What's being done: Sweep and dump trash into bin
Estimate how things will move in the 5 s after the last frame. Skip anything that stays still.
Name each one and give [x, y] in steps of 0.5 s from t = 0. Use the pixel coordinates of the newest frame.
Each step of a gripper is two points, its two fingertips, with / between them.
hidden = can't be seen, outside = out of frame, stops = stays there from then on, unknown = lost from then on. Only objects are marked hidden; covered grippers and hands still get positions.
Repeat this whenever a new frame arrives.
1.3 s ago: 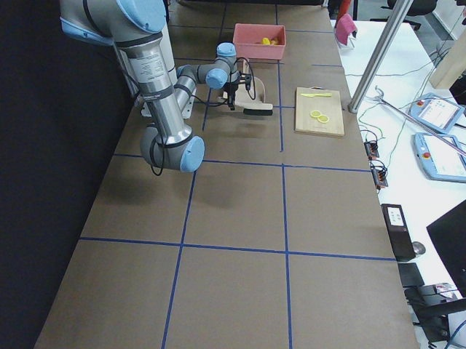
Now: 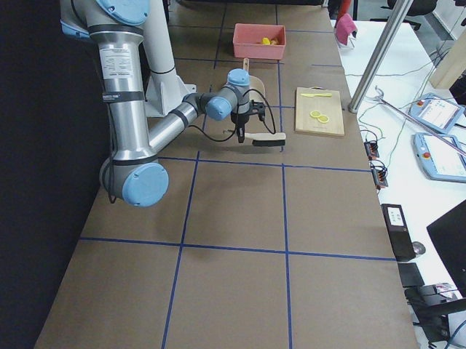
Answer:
beige hand brush with black bristles: [260, 138] [251, 179] [244, 200] [238, 214] [235, 214] [232, 214] stops
robot's right gripper: [240, 138]/[241, 142] [231, 177]/[231, 182] [222, 200]/[222, 206] [218, 211]/[218, 217] [220, 205]/[218, 221] [225, 204]/[224, 225] [229, 221]/[230, 245] stops

